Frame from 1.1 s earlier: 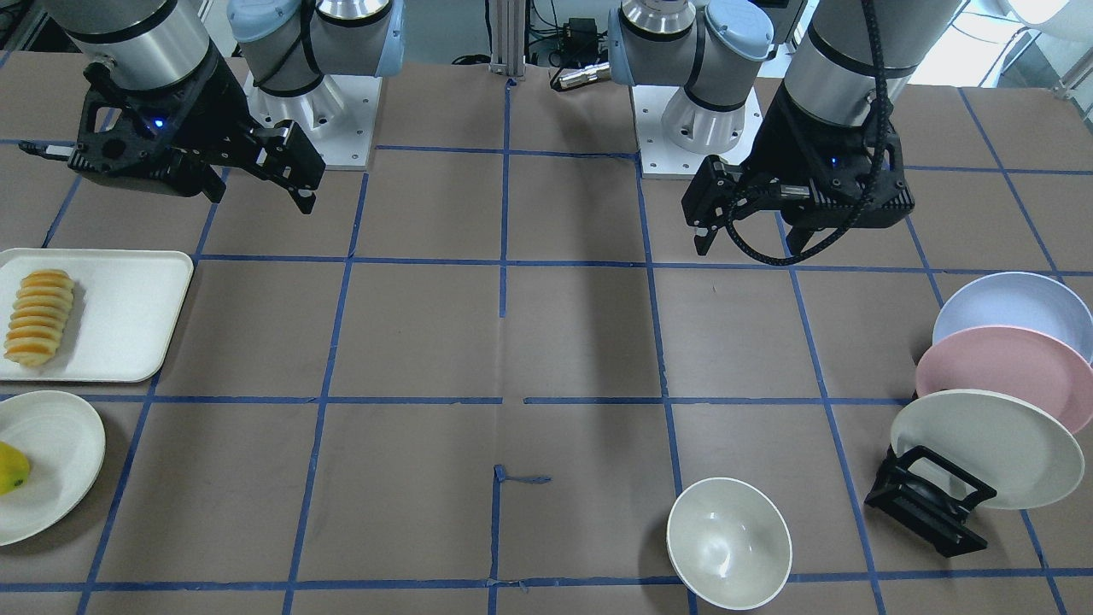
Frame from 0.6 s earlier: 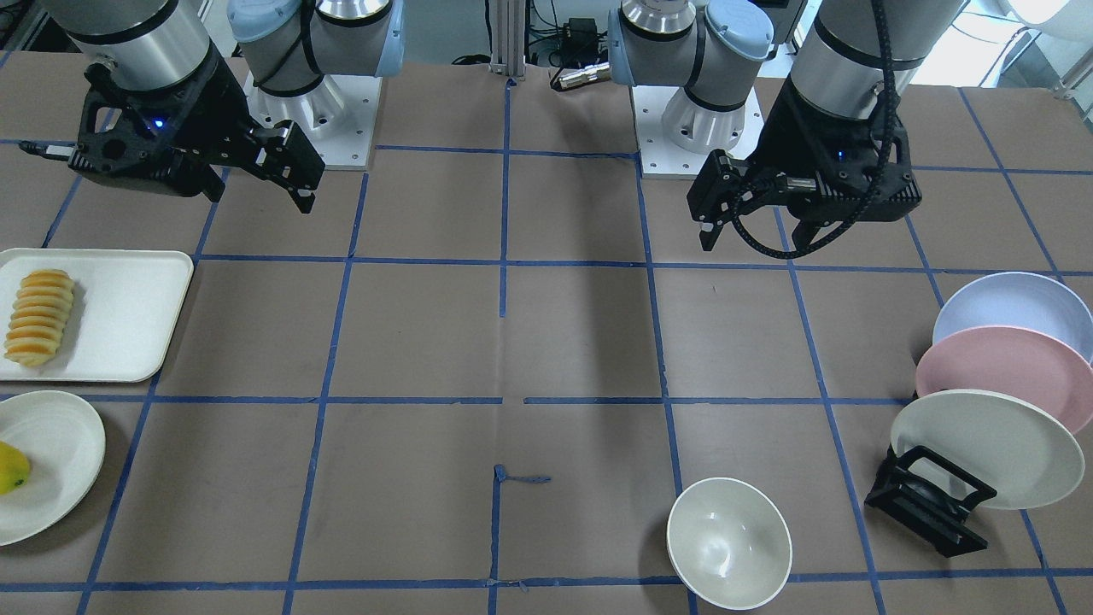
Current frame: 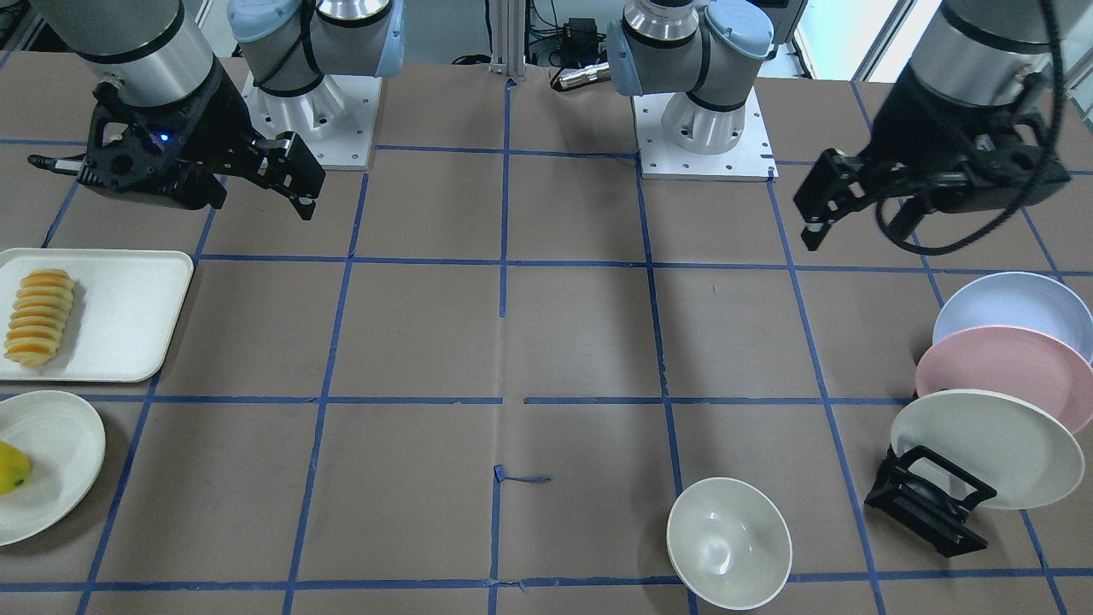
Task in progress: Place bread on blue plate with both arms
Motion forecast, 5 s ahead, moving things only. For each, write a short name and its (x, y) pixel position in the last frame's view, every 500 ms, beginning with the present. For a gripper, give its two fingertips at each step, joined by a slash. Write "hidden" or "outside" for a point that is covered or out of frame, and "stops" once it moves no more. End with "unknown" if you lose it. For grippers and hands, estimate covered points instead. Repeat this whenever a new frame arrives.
ridged yellow bread: (39, 318) (39, 318) (39, 318) (39, 318) (39, 318) (39, 318) (39, 318) (30, 305) (17, 285) (13, 273) (37, 272)
blue plate: (1014, 326) (1014, 326) (1014, 326) (1014, 326) (1014, 326) (1024, 318) (1045, 302) (1045, 259) (979, 218) (840, 226) (702, 273)
robot's left gripper: (888, 236)/(807, 245) (1039, 225)/(979, 252) outside/(1082, 283) outside/(1069, 324) (1078, 296)/(1058, 318) (1074, 299)/(1074, 299) outside outside (1063, 149)/(1063, 149) (929, 185)/(929, 185) (768, 277)/(768, 277)
robot's right gripper: (307, 213)/(227, 202) (251, 232)/(177, 216) (142, 261)/(66, 251) (39, 306)/outside (30, 311)/outside (52, 320)/outside (68, 323)/(12, 320) (61, 318)/(33, 316) (37, 287)/(19, 286) (28, 280)/(15, 279) (52, 281)/(40, 281)

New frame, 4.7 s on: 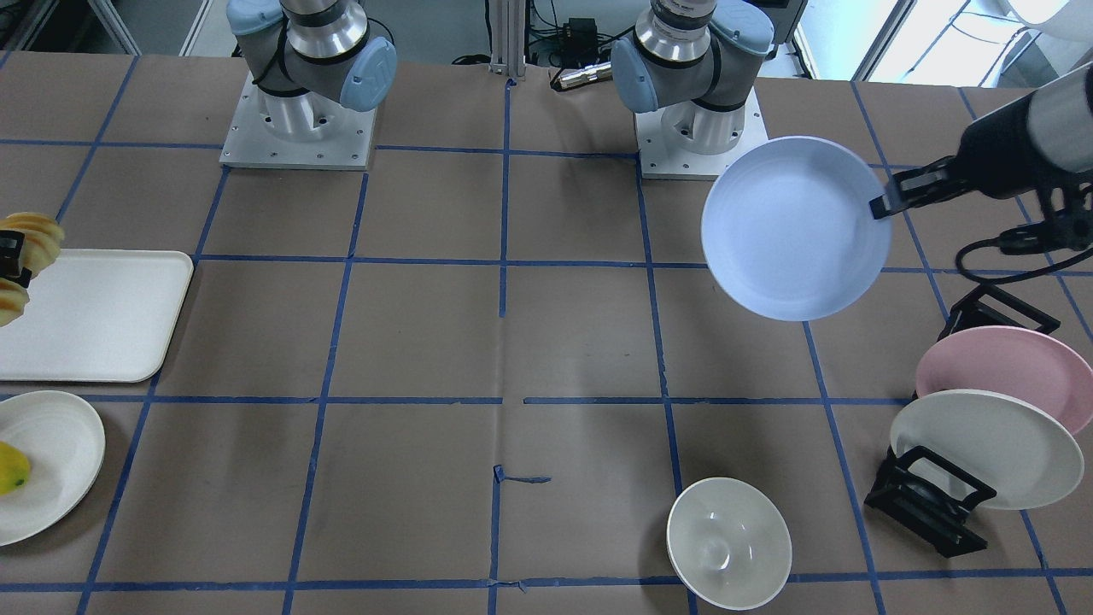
ridged yellow bread: (12, 270) (49, 273) (88, 276) (195, 310) (300, 339) (402, 356) (498, 372) (513, 369) (524, 369) (527, 374) (531, 378)
blue plate: (796, 229) (658, 293) (524, 356) (514, 370) (507, 379) stops
robot's left gripper: (880, 209)/(880, 209) (707, 310)/(707, 310) (597, 362)/(597, 362) (573, 379)/(573, 379) (593, 396)/(567, 388) (671, 362)/(600, 345) (731, 254)/(650, 241) (745, 231)/(662, 219) (747, 227)/(664, 215) stops
robot's right gripper: (28, 280)/(16, 279) (64, 281)/(52, 282) (108, 287)/(95, 287) (203, 316)/(191, 316) (311, 349)/(300, 348) (419, 379)/(409, 378) (497, 379)/(488, 378) (515, 367)/(506, 366) (528, 373)/(513, 372) (541, 384)/(488, 377) (475, 375)/(410, 364)

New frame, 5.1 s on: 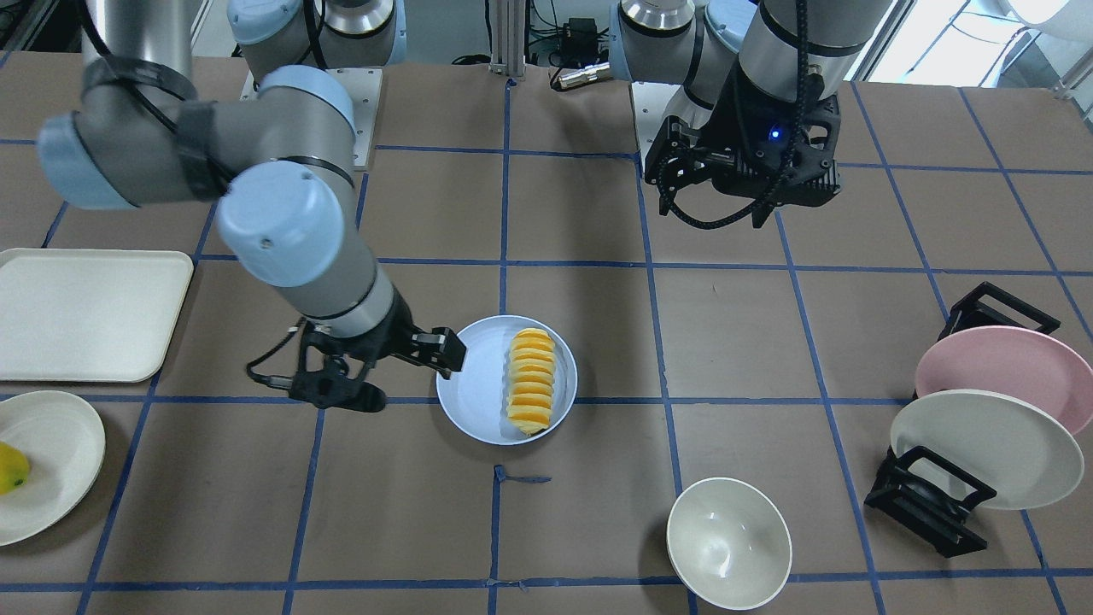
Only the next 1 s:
robot's right gripper: (450, 369)/(383, 358) (309, 289)/(233, 275) (266, 197)/(181, 182)

